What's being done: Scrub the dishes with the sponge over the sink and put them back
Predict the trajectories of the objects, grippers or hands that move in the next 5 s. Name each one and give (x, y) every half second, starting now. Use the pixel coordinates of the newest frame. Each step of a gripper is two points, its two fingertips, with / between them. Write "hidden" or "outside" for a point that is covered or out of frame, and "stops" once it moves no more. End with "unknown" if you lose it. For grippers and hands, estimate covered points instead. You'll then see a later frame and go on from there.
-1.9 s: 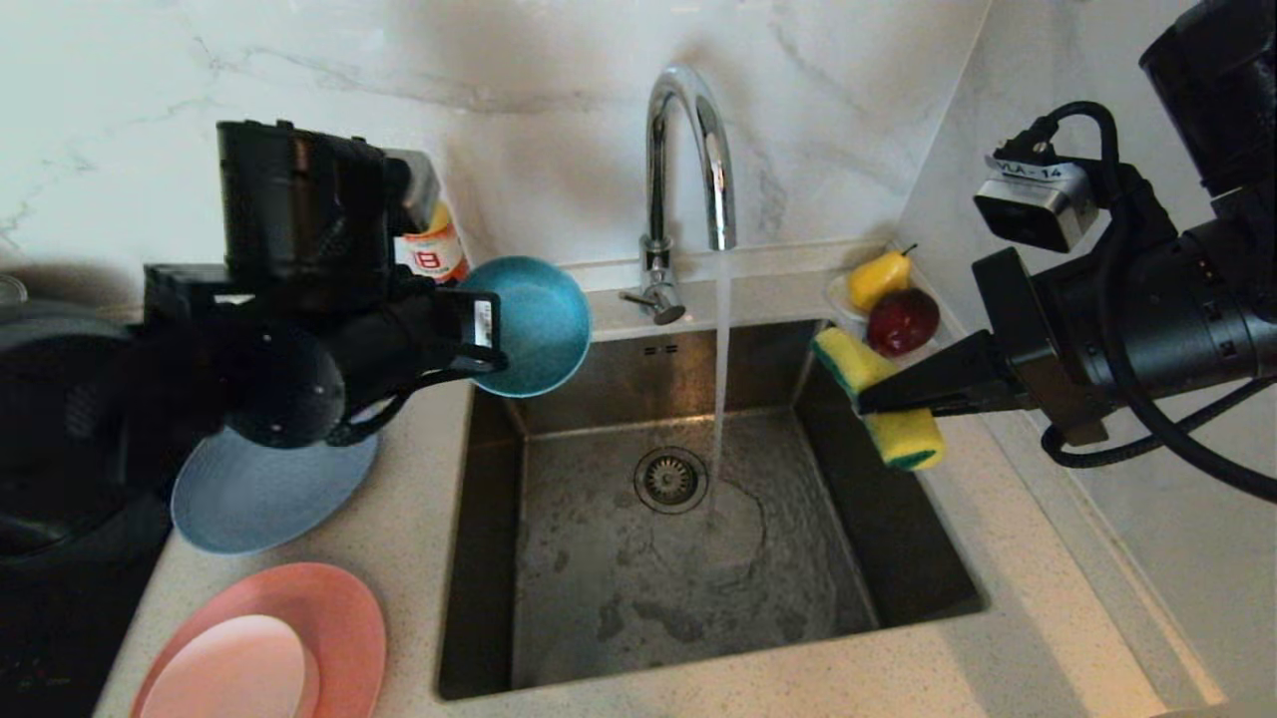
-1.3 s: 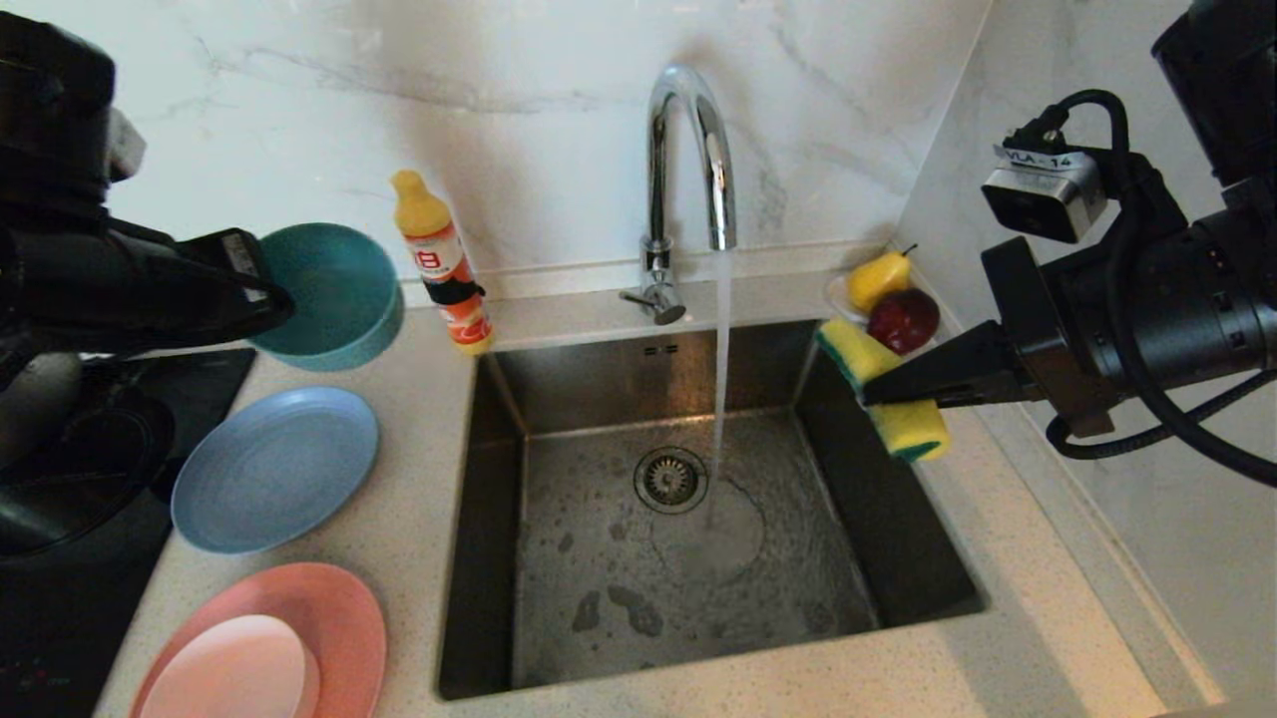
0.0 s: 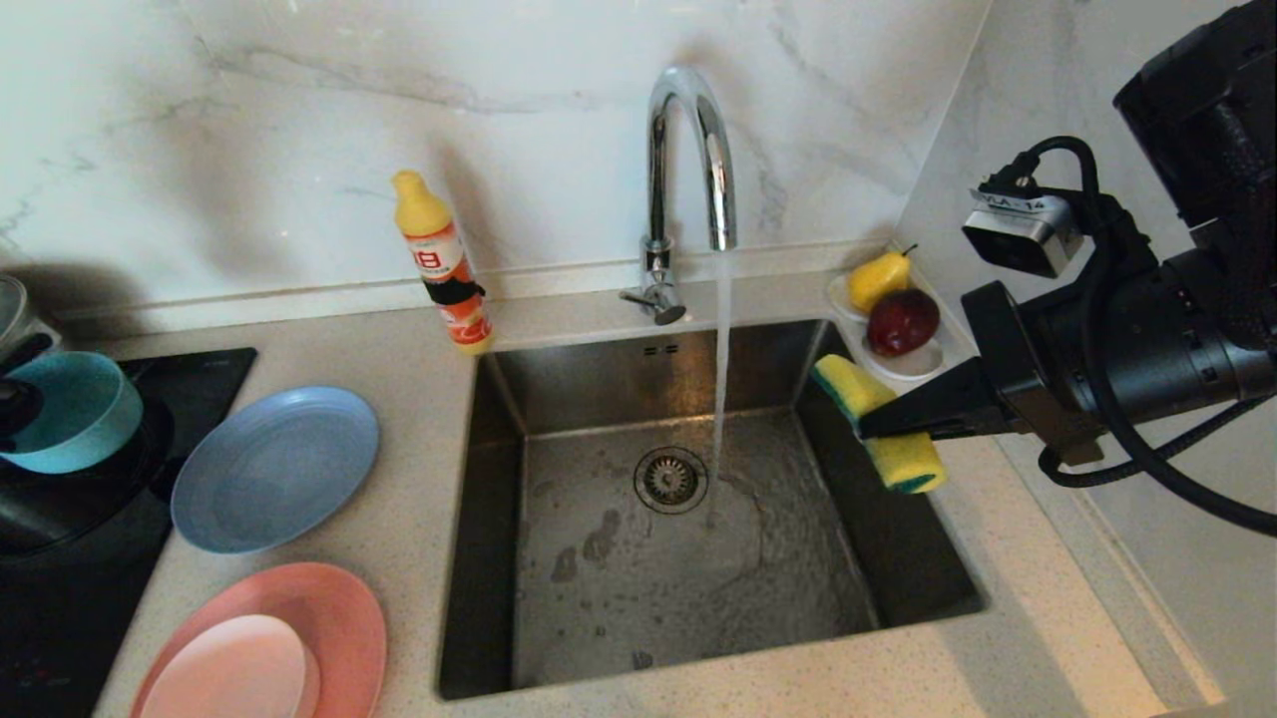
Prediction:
teal bowl: (66, 413) (77, 428) (83, 435) stops
yellow and green sponge: (878, 425) (878, 428) (879, 432) (882, 434) (884, 438) (888, 441) (885, 449) (881, 457) stops
robot's left gripper: outside (11, 468)/(12, 467) (26, 474)/(27, 473) (9, 489)/(43, 458) outside/(33, 404) outside (16, 645)/(18, 644) outside outside outside outside
robot's right gripper: (873, 427)/(874, 428) (873, 431)/(874, 432) (872, 435)/(873, 436) (874, 437)/(876, 438) (877, 439)/(879, 440) (882, 444)/(884, 445) (880, 455)/(882, 456) stops

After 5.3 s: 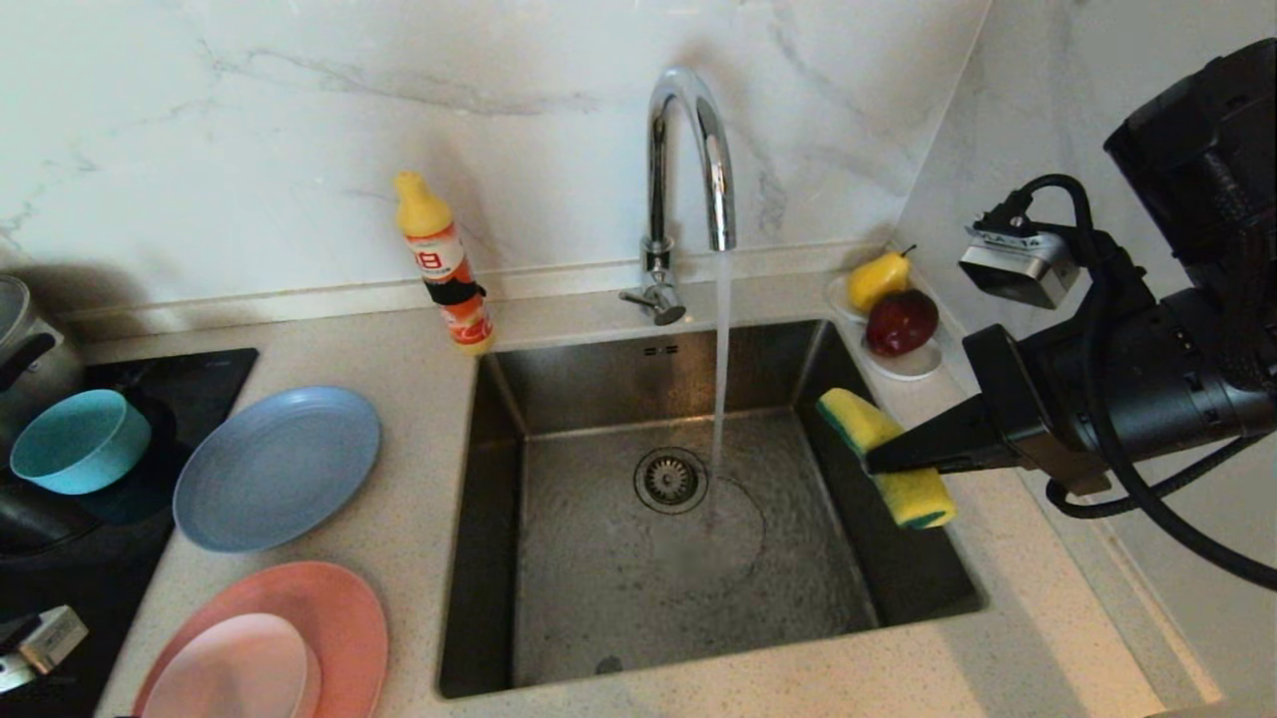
light pink bowl: (229, 676) (229, 676) (229, 676) (229, 676) (229, 676) (228, 676) (213, 678) (192, 678) (198, 676) (208, 667) (217, 640)
salmon pink plate: (261, 654) (261, 654) (261, 654) (261, 654) (261, 654) (260, 654) (244, 656) (219, 658) stops
robot's left gripper: outside outside outside/(224, 715) outside/(236, 685) outside/(269, 671) (163, 716)/(277, 667) (129, 708)/(253, 658) (97, 704)/(227, 651) (119, 714)/(225, 667) (172, 687)/(174, 686) (172, 687)/(175, 686)

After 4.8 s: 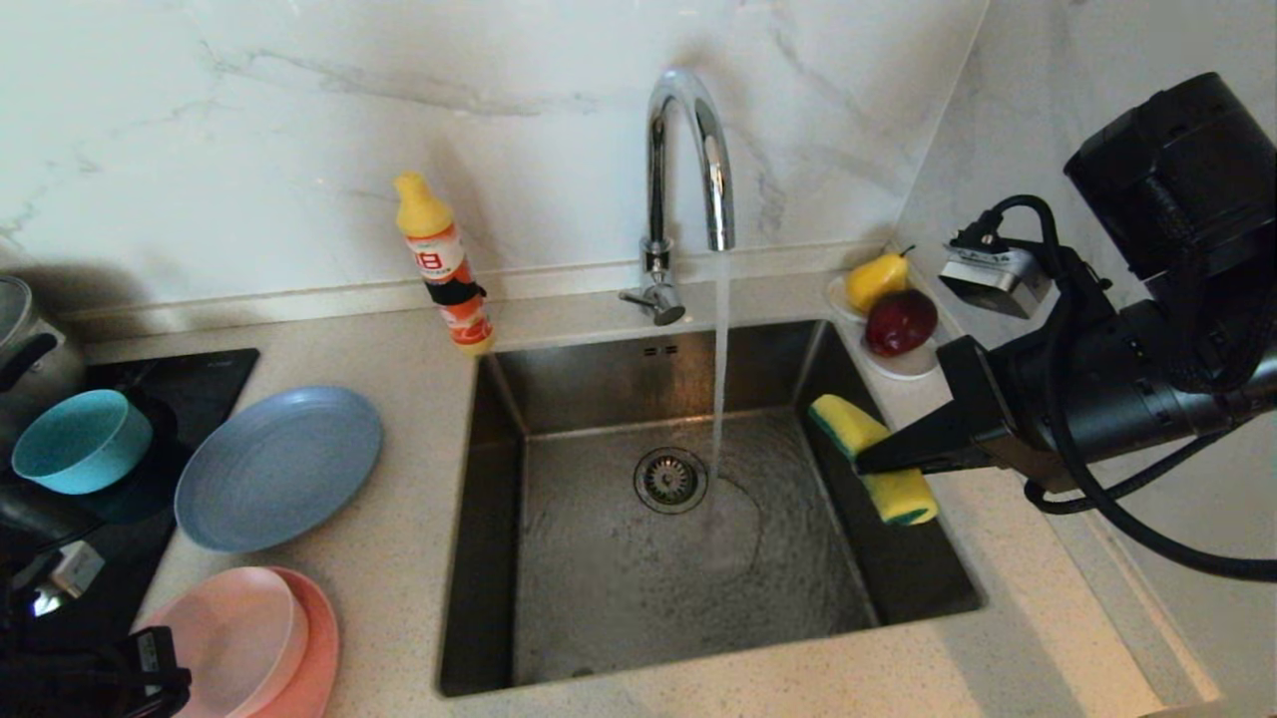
light pink bowl: (221, 644) (206, 629) (126, 556) (280, 518) (434, 480) (568, 448) (623, 443) (677, 438) (704, 431) (714, 413) (716, 413)
yellow and green sponge: (874, 461) (871, 463) (878, 465) (891, 453) (904, 440) (918, 431) (937, 431) (956, 431) stops
robot's left gripper: (173, 689)/(176, 688) (150, 653)/(152, 652) (61, 583)/(63, 582) (124, 470)/(126, 469) (364, 445)/(366, 445) (522, 465)/(523, 465) (595, 466)/(596, 466) (629, 452)/(630, 452) (649, 439)/(651, 439) (661, 422)/(662, 421) (662, 423)/(663, 422)
robot's right gripper: (869, 464)/(871, 465) (867, 466)/(869, 467) (874, 468)/(875, 469) (881, 459)/(882, 460) (890, 446)/(892, 447) (917, 429)/(919, 430) (949, 433)/(950, 434) stops

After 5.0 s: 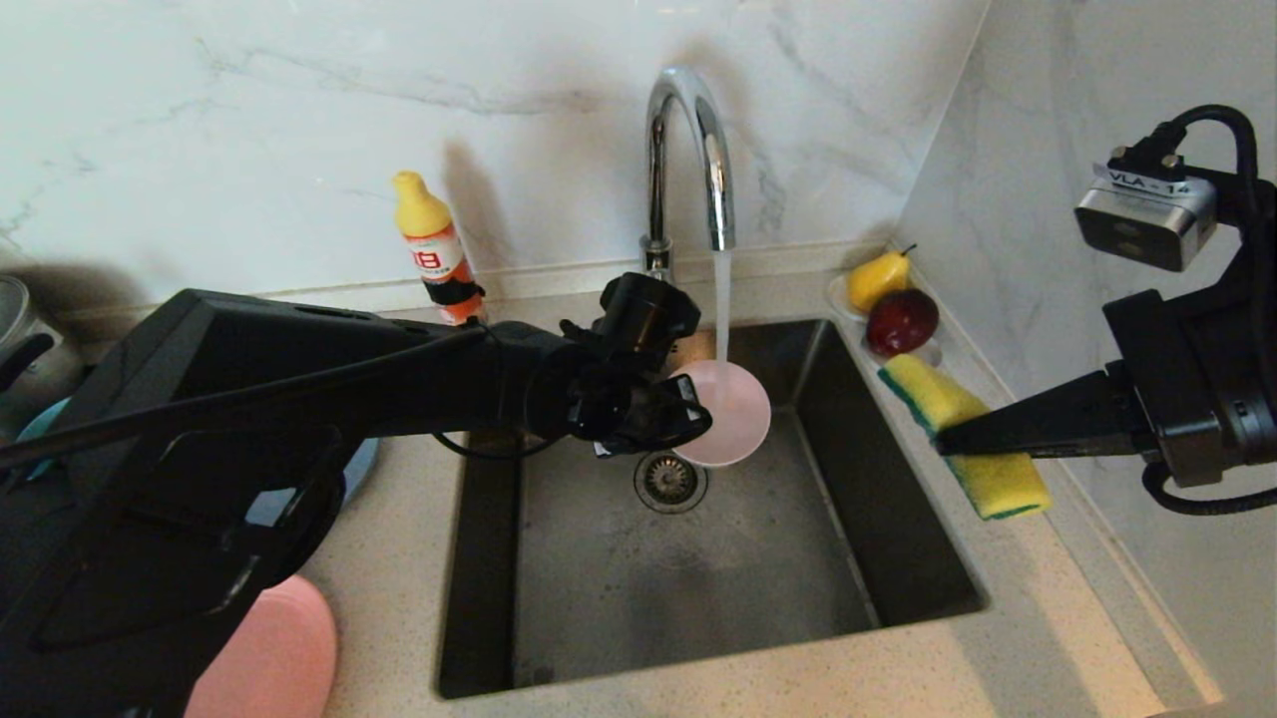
light pink bowl: (716, 413) (706, 423) (660, 375) (615, 290) (569, 205) (551, 191) (551, 223) (573, 399) (606, 451) (635, 459) (645, 465)
yellow and green sponge: (962, 437) (965, 445) (960, 455) (957, 465) (953, 475) (949, 477) (943, 474) (886, 477) (785, 505) (704, 522) (674, 519)
robot's left gripper: (662, 423)/(663, 422) (655, 432)/(657, 432) (580, 385)/(582, 384) (525, 298)/(527, 298) (495, 199)/(496, 199) (466, 142)/(468, 142) (460, 146)/(462, 146) (518, 407)/(520, 407) (553, 430)/(554, 430) (572, 436)/(573, 436) (582, 440)/(584, 440)
robot's right gripper: (951, 441)/(953, 442) (955, 447)/(957, 448) (947, 461)/(949, 462) (949, 480)/(951, 481) (942, 485)/(944, 486) (941, 479)/(943, 479) (940, 479)/(942, 479) (884, 466)/(885, 466) (770, 517)/(772, 517) (701, 523)/(703, 523) (674, 520)/(676, 520)

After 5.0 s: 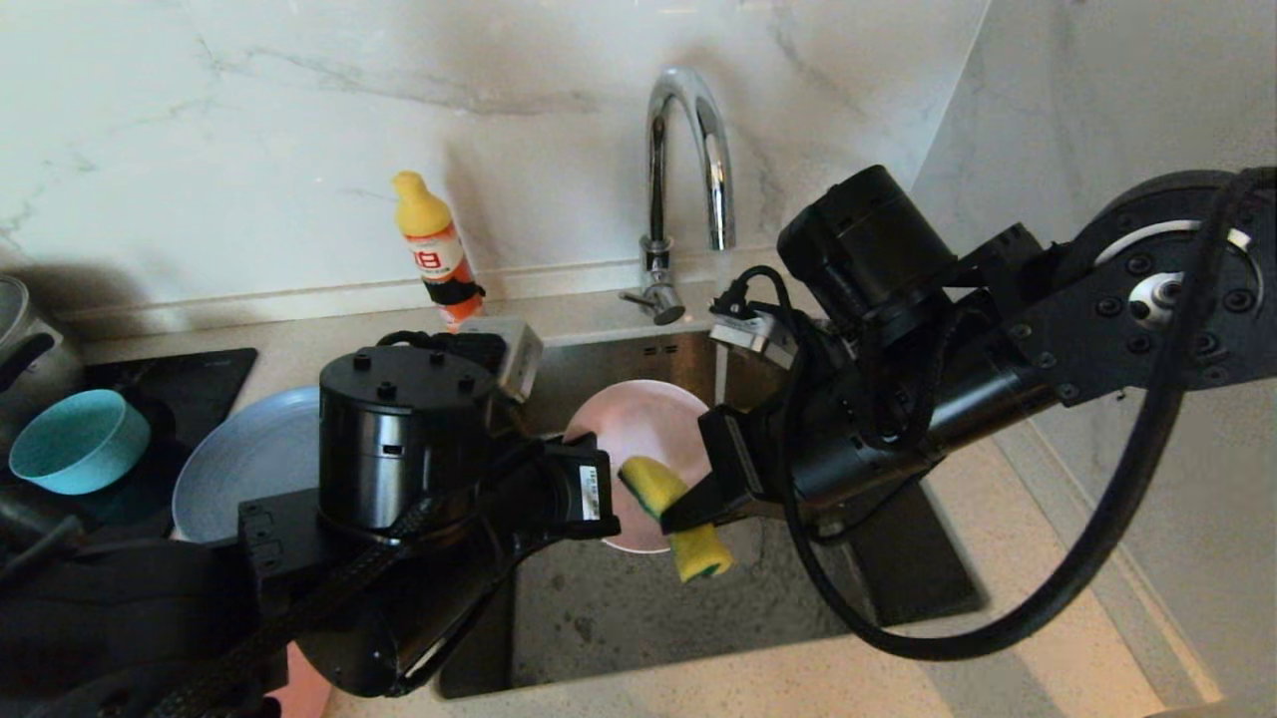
light pink bowl: (645, 465) (645, 482) (650, 494) (656, 506) (657, 488) (656, 474) (655, 472) (654, 470) (651, 467) (648, 464) (648, 456)
yellow and green sponge: (674, 519) (669, 502) (679, 486) (690, 470) (709, 495) (712, 514) (681, 513) (665, 507) (705, 480) (746, 453) (797, 436)
robot's left gripper: (582, 440)/(584, 440) (579, 450)/(581, 450) (593, 470)/(595, 470) (592, 475)/(594, 475) (591, 455)/(593, 455) (592, 439)/(593, 439) (590, 434)/(592, 434) (589, 440)/(591, 441) (587, 447)/(589, 447) (585, 444)/(586, 445) (573, 425)/(575, 425)
robot's right gripper: (674, 520)/(676, 520) (668, 497)/(670, 497) (656, 480)/(658, 480) (690, 463)/(691, 463) (727, 483)/(728, 483) (712, 532)/(713, 532) (661, 539)/(663, 539) (664, 503)/(666, 503) (699, 440)/(701, 440) (749, 426)/(751, 426) (800, 424)/(802, 425)

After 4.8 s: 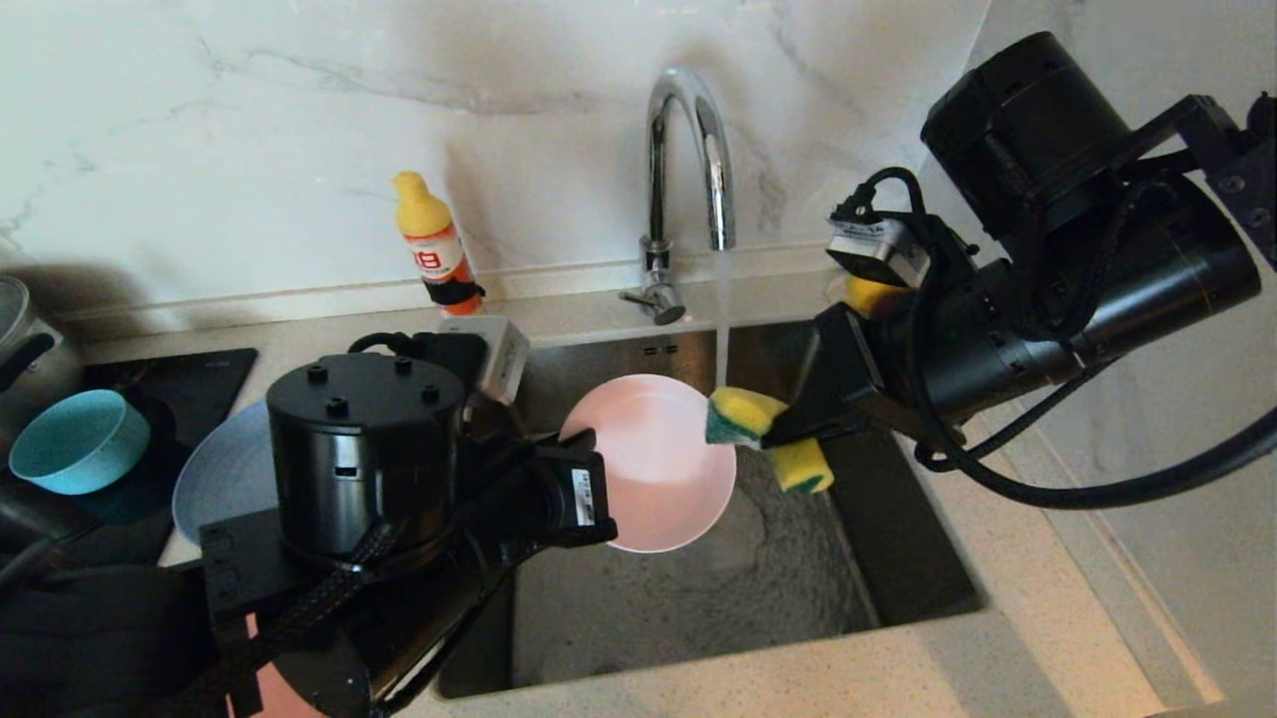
light pink bowl: (646, 463) (650, 447) (654, 431) (671, 425) (690, 421) (699, 425) (701, 440) (707, 436) (688, 407) (646, 370) (604, 333)
yellow and green sponge: (770, 437) (837, 434) (903, 431) (913, 437) (913, 445) (915, 448) (920, 447) (924, 448) (919, 446) (911, 441) (902, 436)
robot's left gripper: (580, 435)/(582, 435) (560, 420)/(562, 420) (589, 425)/(590, 424) (629, 440)/(631, 439) (651, 431)/(652, 431) (645, 425)/(646, 424) (646, 453)/(647, 452) (650, 449)/(651, 448) (657, 440)/(658, 439) (598, 412)/(599, 411) (544, 344)/(546, 344)
robot's right gripper: (775, 437)/(776, 437) (846, 400)/(848, 401) (901, 432)/(902, 432) (917, 449)/(919, 450) (918, 467)/(920, 467) (908, 450)/(910, 451) (912, 447)/(913, 448) (917, 450)/(919, 450) (911, 457)/(913, 458) (910, 454)/(912, 455) (895, 437)/(897, 438)

